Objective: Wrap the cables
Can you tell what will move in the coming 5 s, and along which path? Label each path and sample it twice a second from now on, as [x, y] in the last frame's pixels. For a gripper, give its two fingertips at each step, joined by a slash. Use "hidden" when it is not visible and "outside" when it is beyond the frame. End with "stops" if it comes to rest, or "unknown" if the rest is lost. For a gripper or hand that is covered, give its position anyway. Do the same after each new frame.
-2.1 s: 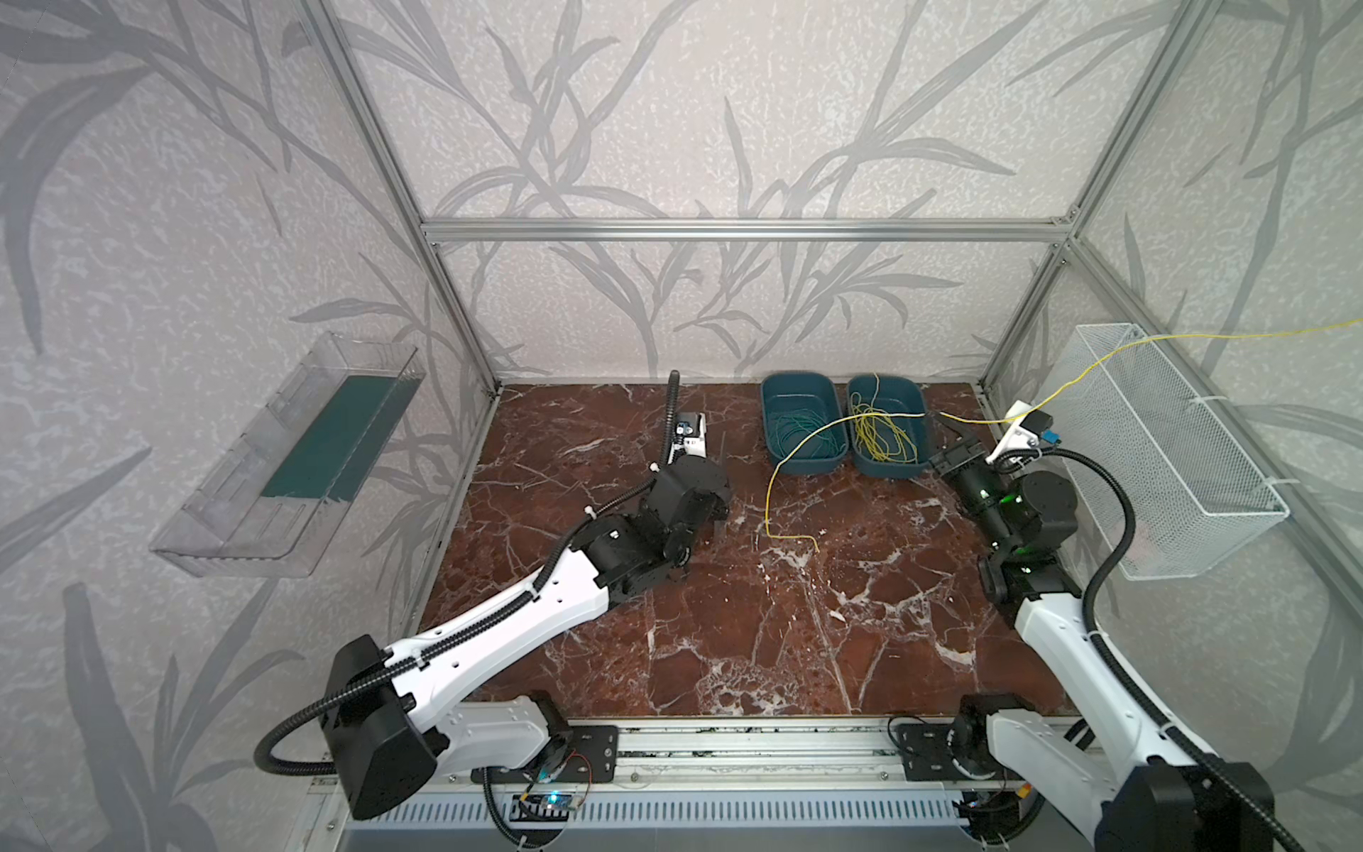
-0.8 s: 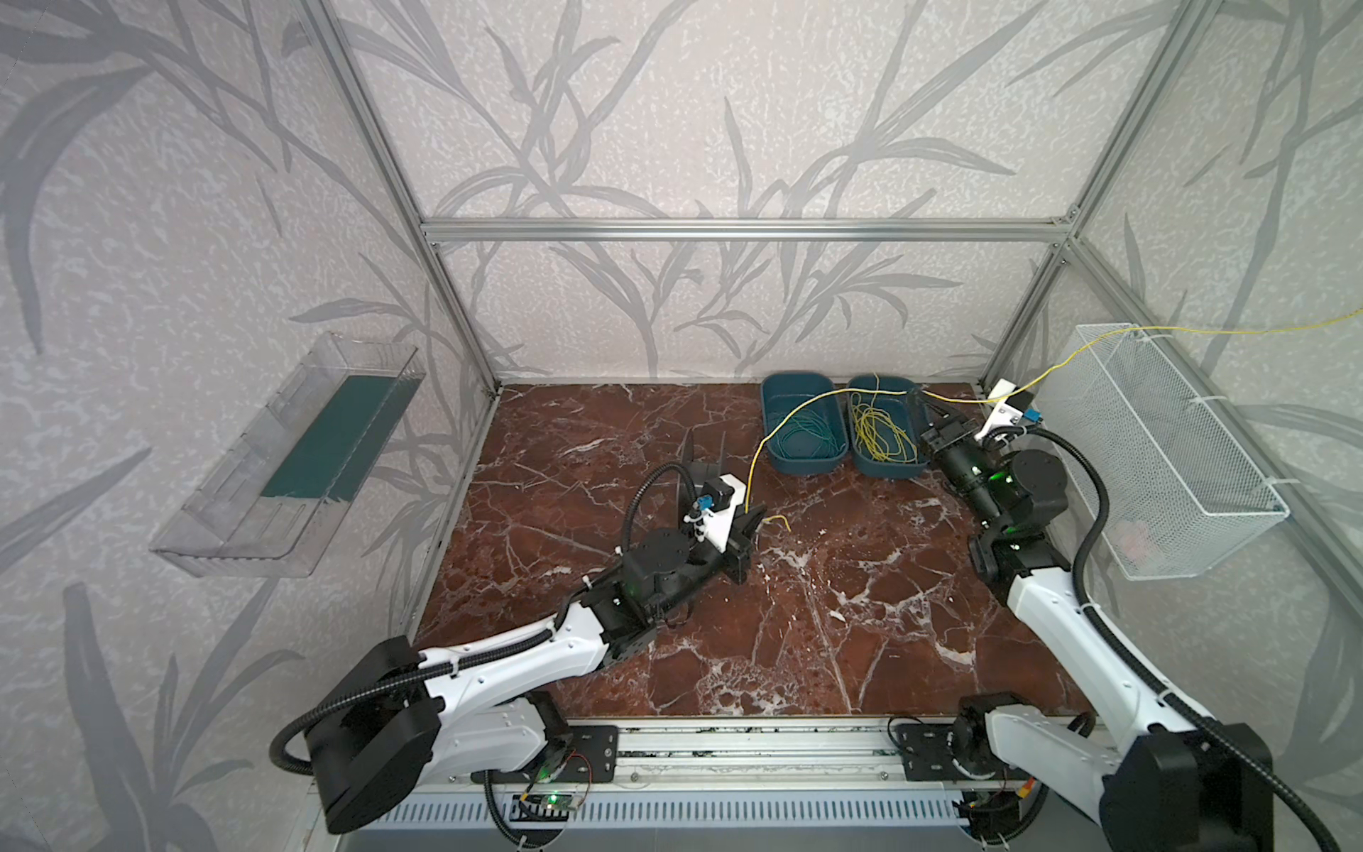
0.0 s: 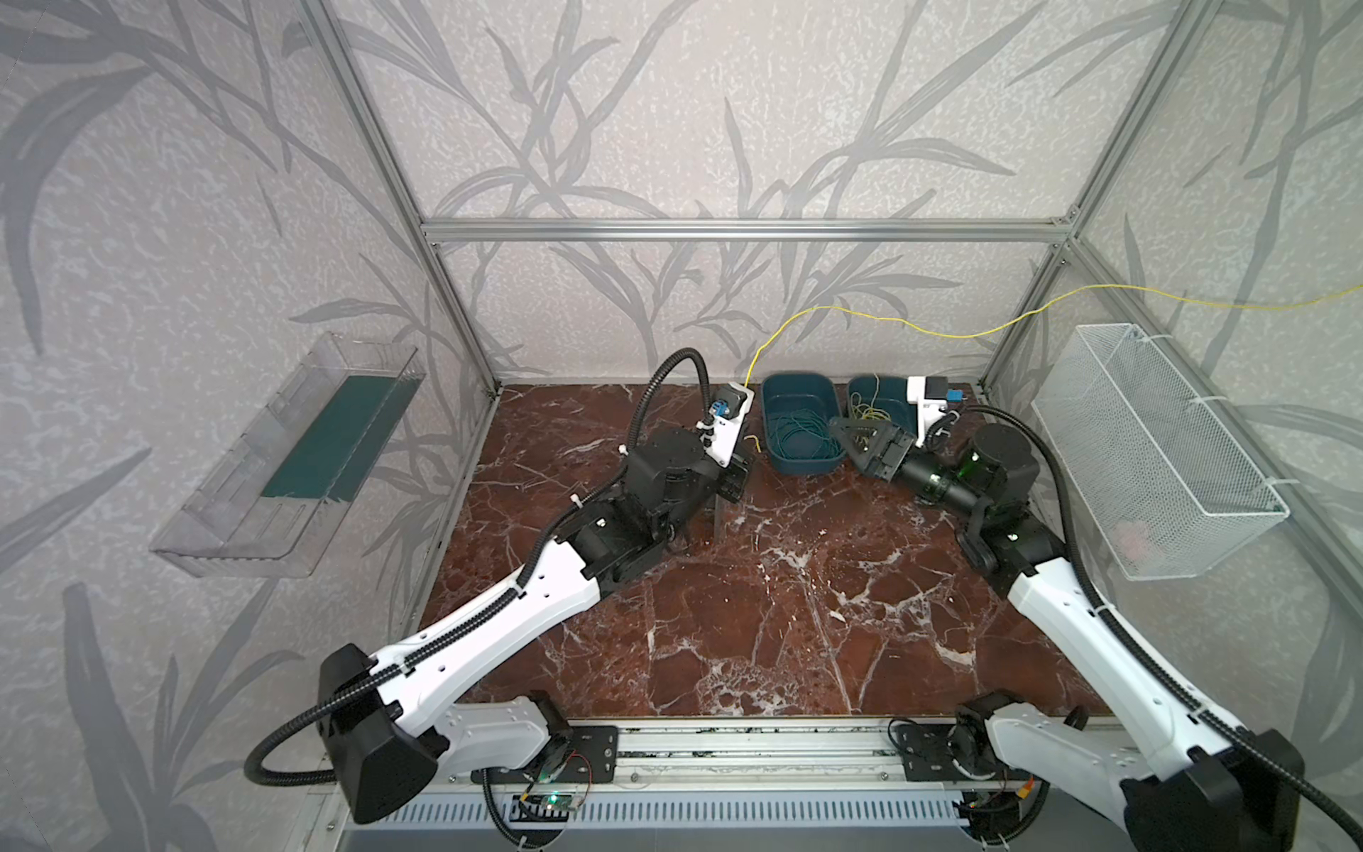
yellow cable: [1018, 319] [1018, 339] [1018, 343] [1013, 341] [998, 341] [979, 344] [965, 345] [959, 343] [962, 343] stops
robot's left gripper: [749, 424]/[749, 425] [747, 437]/[747, 437] [746, 443]/[746, 443] [746, 456]/[746, 456] [689, 471]/[721, 492] [645, 489]/[688, 502] [648, 481]/[693, 495] [657, 477]/[701, 495] [679, 429]/[717, 448] [684, 433]/[704, 442] [701, 432]/[701, 432]
robot's right gripper: [828, 424]/[841, 433] [758, 410]/[777, 409] [746, 397]/[759, 398] [734, 394]/[734, 394] [730, 386]/[730, 386] [706, 387]/[706, 387] [704, 375]/[704, 376] [703, 378]/[703, 378] [709, 381]/[709, 381] [714, 377]/[714, 377] [722, 371]/[720, 375]

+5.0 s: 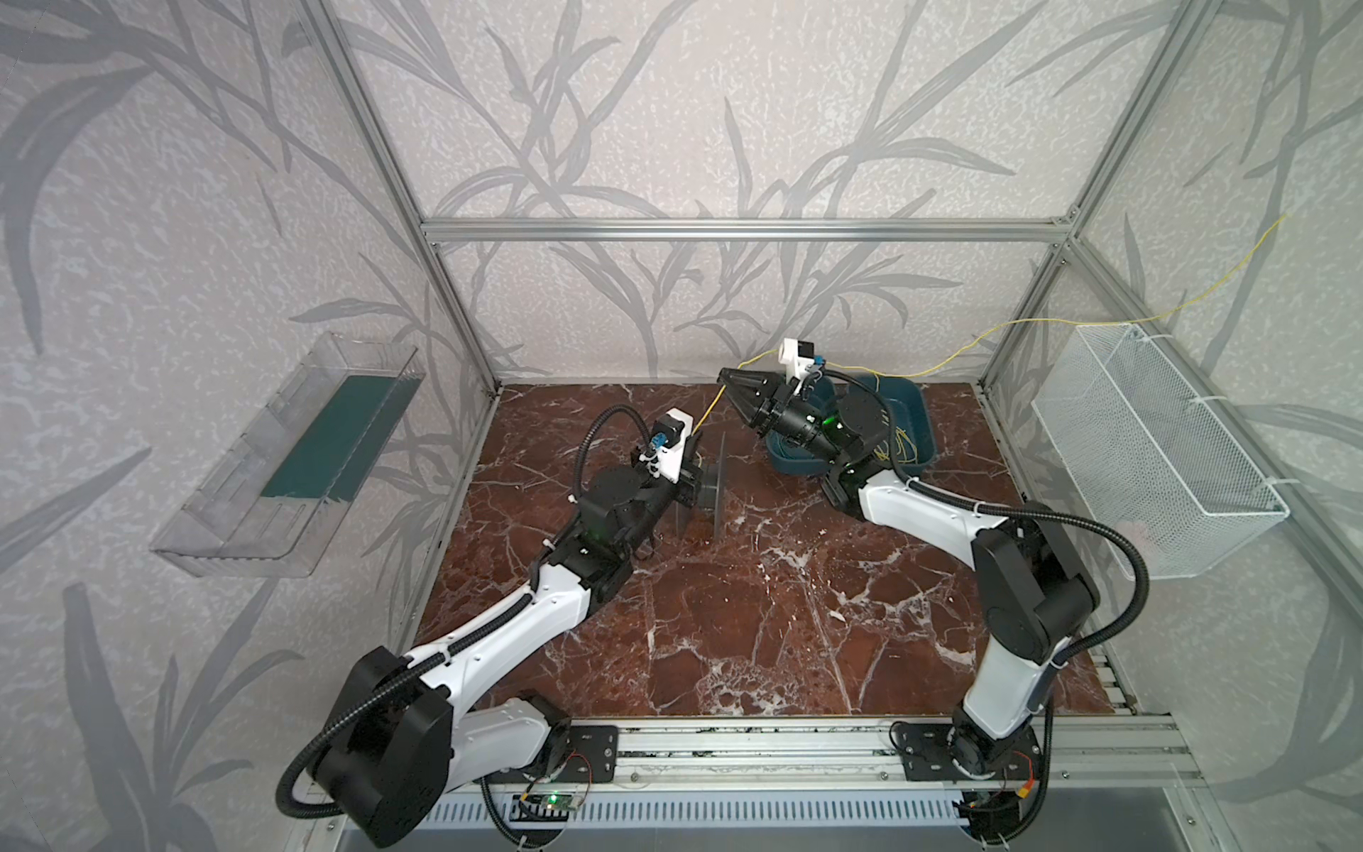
yellow cable: [971, 341] [835, 373] [841, 379] [843, 383] [839, 392] [840, 398] [843, 404] [843, 409] stops
robot's left gripper: [702, 431]/[702, 431] [711, 408]/[711, 408] [712, 423]/[712, 423] [697, 439]/[706, 445] [639, 475]/[677, 487] [653, 464]/[694, 478] [663, 465]/[699, 475] [668, 478]/[700, 484] [678, 470]/[704, 475] stops
robot's right gripper: [724, 370]/[721, 376] [720, 402]/[724, 411] [695, 408]/[698, 409] [690, 417]/[691, 417] stops

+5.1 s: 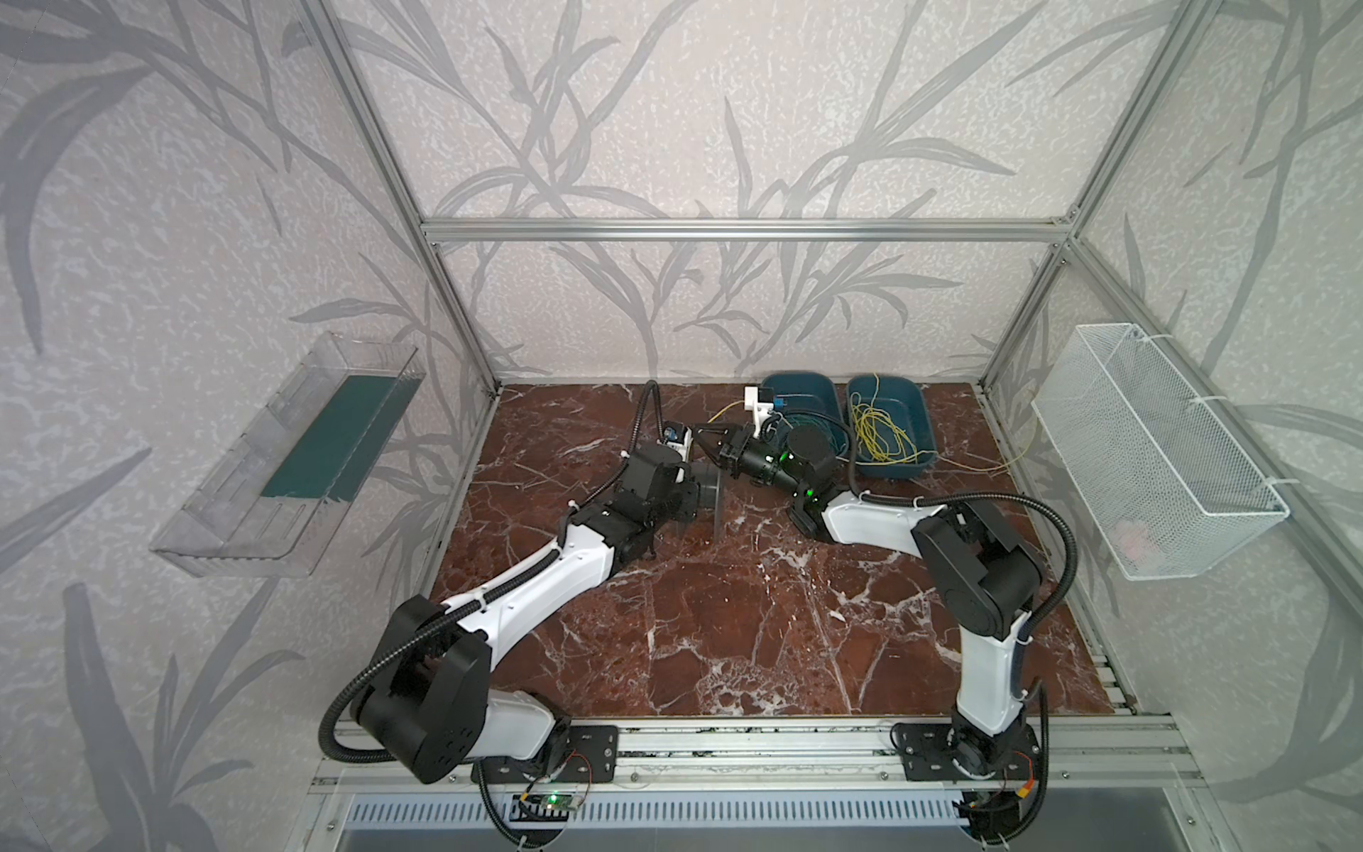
yellow cable: [843, 420] [841, 422] [839, 423] [832, 429] [800, 458] [778, 451] [771, 448] [767, 447] [767, 446] [770, 438] [768, 430]
dark gray spool: [701, 477] [701, 481] [698, 488] [684, 501] [669, 475] [657, 460] [638, 438] [627, 437] [627, 434] [630, 433] [636, 419]
robot's left gripper: [683, 476]/[695, 479] [688, 477]/[690, 478] [687, 480]/[688, 480] [667, 495]/[668, 495] [649, 464]/[650, 464] [635, 454]/[636, 454] [611, 430]/[612, 431] [606, 426]/[607, 426] [604, 425]/[604, 425] [606, 421]/[607, 422] [606, 414]/[607, 414]
robot's right gripper: [689, 426]/[689, 426] [688, 431]/[688, 431] [688, 432]/[688, 432] [693, 418]/[696, 429] [732, 447]/[742, 453] [867, 458]/[887, 457] [893, 506]/[927, 500] [867, 522]/[898, 515] [864, 510]/[878, 506] [863, 515]/[863, 514] [841, 519]/[841, 519]

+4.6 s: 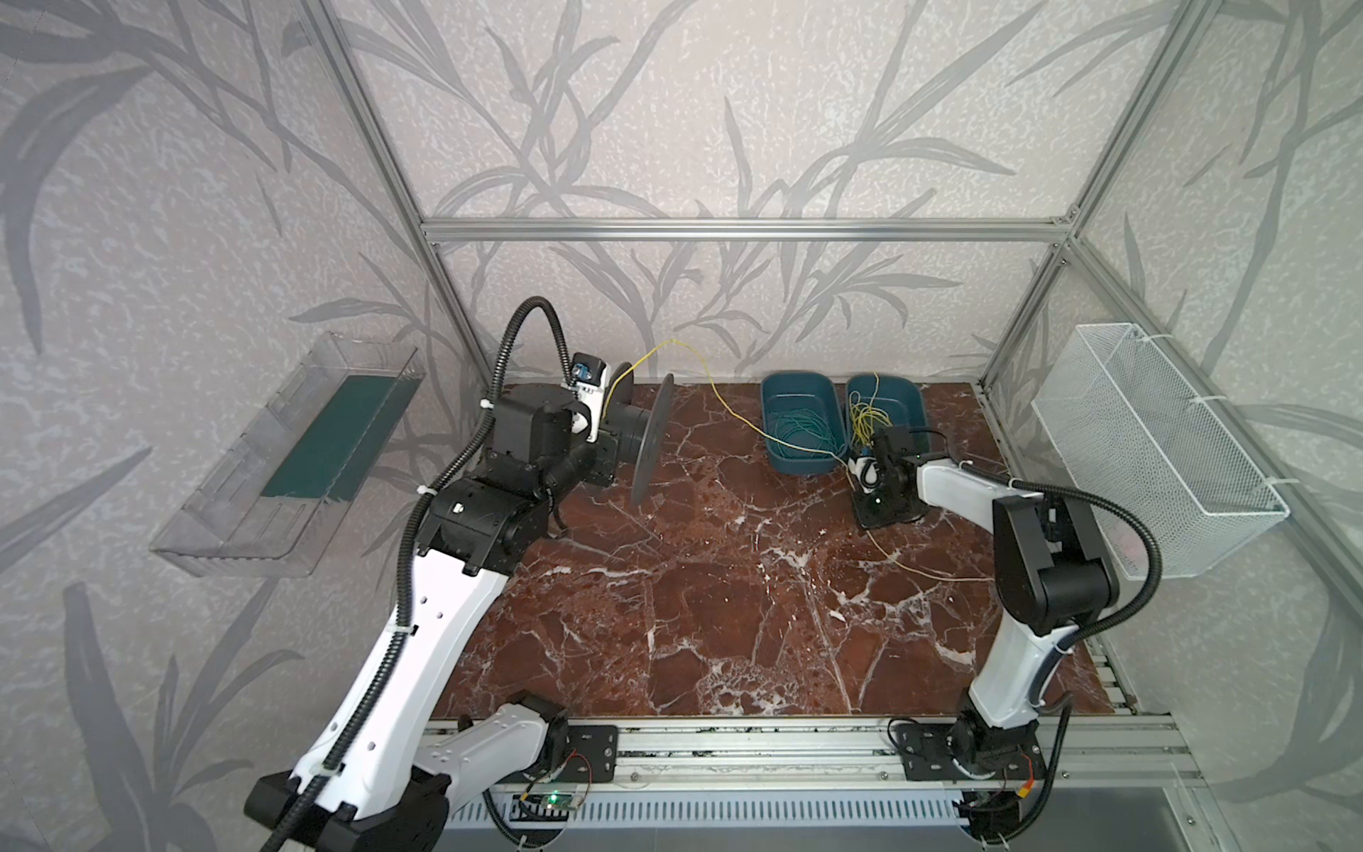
yellow cable: [771, 437] [767, 428] [759, 429] [737, 438] [691, 458] [717, 466] [733, 465] [748, 417] [765, 360] [785, 371] [772, 383]
dark gray spool: [630, 432] [637, 415] [645, 374] [645, 329] [606, 296] [589, 319] [595, 362] [614, 404] [636, 445] [640, 486] [642, 483]
robot's left gripper: [606, 421]/[606, 421] [604, 405]/[605, 405] [606, 348]/[607, 349] [604, 315]/[604, 315] [563, 278]/[564, 278] [557, 302]/[557, 302] [572, 350]/[572, 350] [594, 392]/[594, 392] [628, 429]/[629, 430] [624, 470]/[625, 470] [615, 482]/[616, 483]
robot's right gripper: [859, 520]/[859, 520] [842, 518]/[842, 518] [818, 518]/[819, 518] [788, 536]/[788, 536] [733, 573]/[733, 573] [771, 548]/[771, 548] [781, 527]/[781, 526] [811, 425]/[811, 425] [864, 312]/[864, 312] [907, 304]/[907, 304] [908, 309]/[909, 309]

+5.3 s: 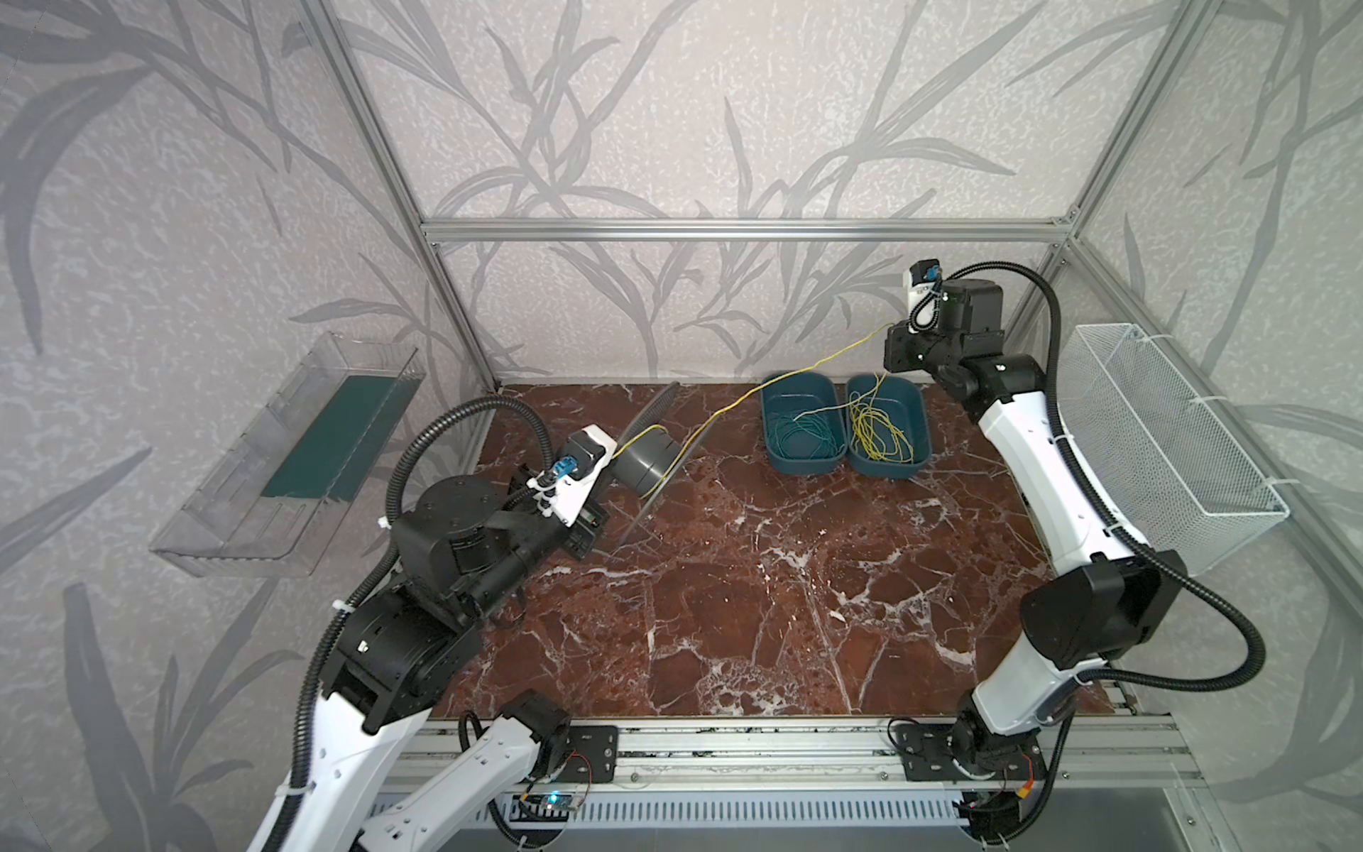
yellow cable: [758, 388] [724, 404] [689, 420] [685, 446] [709, 449] [734, 450] [749, 422] [754, 488] [746, 524] [742, 532] [740, 537]
dark gray spool: [645, 460] [634, 378] [622, 297] [623, 305] [640, 360] [656, 415] [656, 471] [663, 529] [672, 548] stops
robot's left gripper: [614, 457]/[615, 457] [619, 366]/[620, 367] [589, 273]/[591, 273] [582, 284]/[583, 284] [621, 349]/[621, 349] [638, 405]/[639, 405] [652, 453]/[652, 454] [668, 498]/[669, 498] [674, 508]/[674, 509] stops
robot's right gripper: [894, 329]/[895, 329] [823, 380]/[824, 380] [732, 433]/[732, 433] [675, 554]/[675, 554] [690, 550]/[690, 550] [754, 448]/[754, 448] [781, 392]/[781, 392] [771, 497]/[771, 497] [749, 538]/[749, 538] [748, 544]/[751, 543] [753, 562]/[758, 560]

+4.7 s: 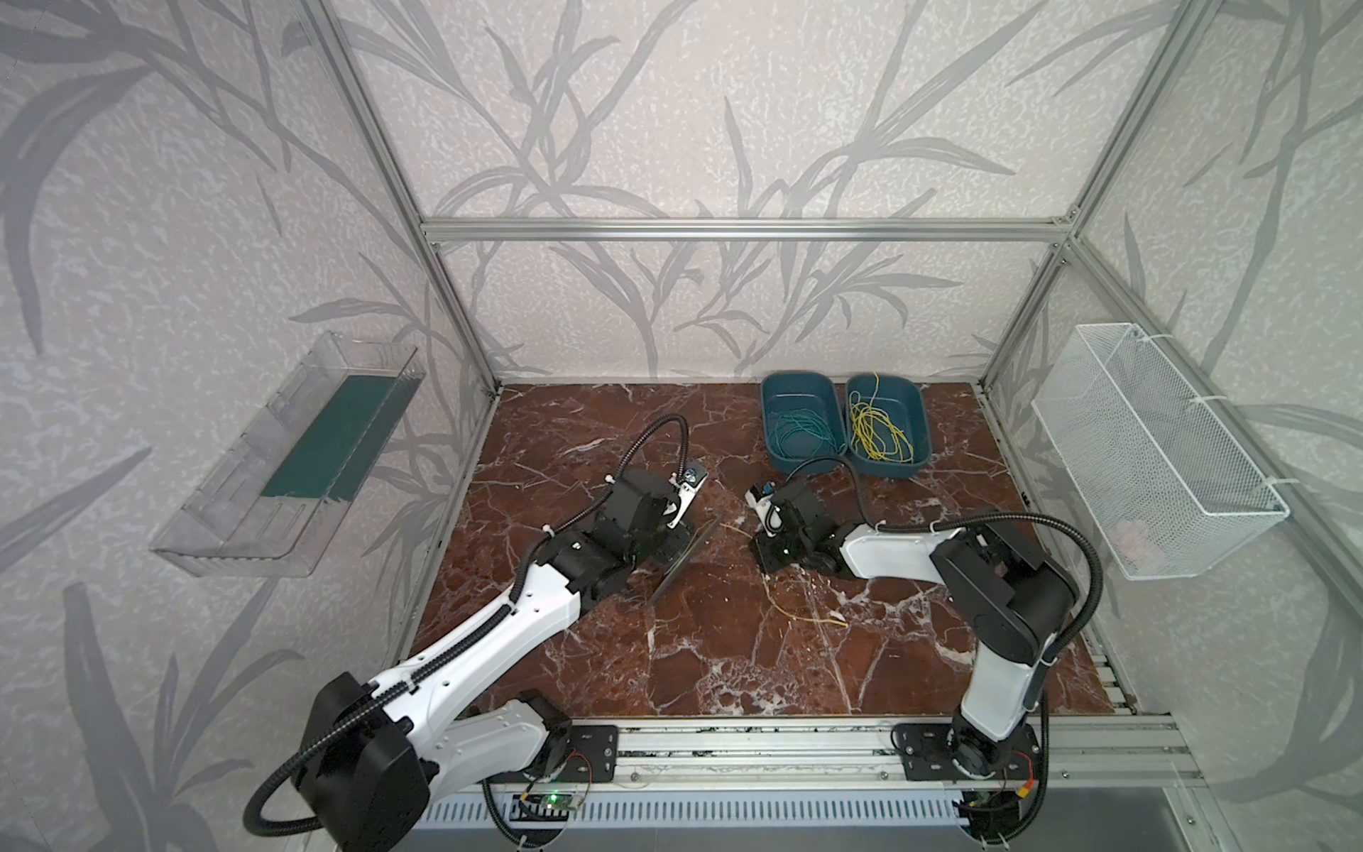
yellow cable: [741, 532] [739, 538] [735, 524] [728, 522] [717, 541] [705, 560] [698, 562] stops
dark gray spool: [671, 547] [671, 547] [669, 539] [669, 537] [675, 512] [681, 488] [674, 492] [667, 497] [664, 498] [664, 498] [670, 488]
robot's left gripper: [677, 505]/[678, 505] [677, 504]/[677, 504] [665, 493]/[665, 494] [668, 491]/[668, 492] [656, 418]/[656, 418] [668, 457]/[669, 457] [661, 466]/[662, 466] stops
robot's right gripper: [752, 550]/[756, 548] [750, 569]/[754, 566] [761, 582]/[762, 582] [768, 592]/[768, 592] [721, 578]/[722, 578] [727, 606]/[727, 606] [722, 613]/[725, 612] [738, 631]/[747, 625] [757, 639]/[764, 634] [775, 647]/[777, 647] [771, 665]/[771, 665]

